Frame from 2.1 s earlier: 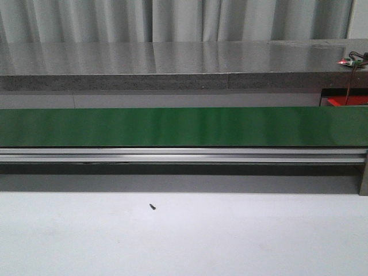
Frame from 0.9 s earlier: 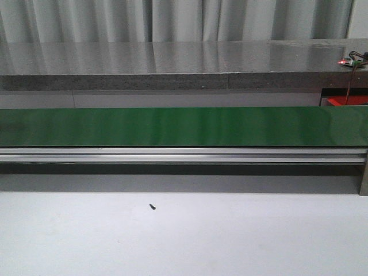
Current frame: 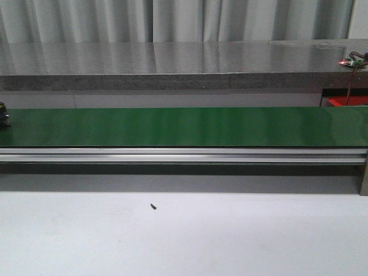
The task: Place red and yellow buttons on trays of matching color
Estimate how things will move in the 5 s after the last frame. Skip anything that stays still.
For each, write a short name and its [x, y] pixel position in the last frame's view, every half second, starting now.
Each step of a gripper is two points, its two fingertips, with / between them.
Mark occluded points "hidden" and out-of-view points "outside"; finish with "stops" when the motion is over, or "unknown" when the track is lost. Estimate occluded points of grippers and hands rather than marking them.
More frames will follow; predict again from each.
yellow push button: [2, 113] [10, 104] [30, 104] [49, 104] [68, 103] [88, 103] [106, 103] [127, 103] [148, 103] [167, 103] [190, 102]

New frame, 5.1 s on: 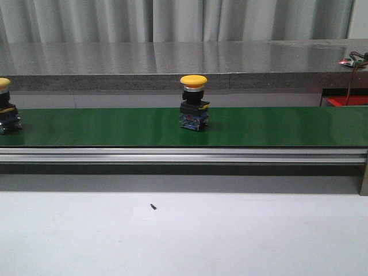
yellow push button: [194, 102] [214, 102] [233, 102] [252, 102] [272, 102] [287, 101] hidden hidden hidden hidden hidden
yellow push button: [7, 107] [23, 107] [40, 106] [56, 106] [76, 105] [92, 105] [106, 105] [121, 105] [139, 105] [156, 105] [174, 105]
robot's right gripper: outside outside outside [334, 8]/outside [272, 45]/[312, 44] [266, 85]/[296, 83] [288, 62]/[311, 61] outside outside outside outside

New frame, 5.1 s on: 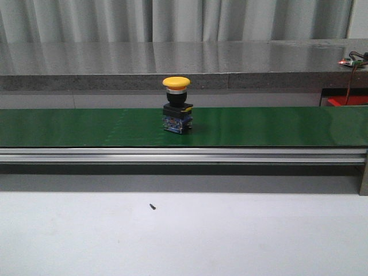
yellow push button: [177, 105] [194, 105] [211, 105] [226, 104] [242, 100] [258, 95] [360, 39] hidden hidden hidden hidden
robot's right gripper: outside [366, 59]/outside [280, 34]/[313, 39] [225, 58]/[256, 59] [223, 91]/[251, 91] [238, 83]/[258, 82] [346, 18]/outside outside outside outside outside

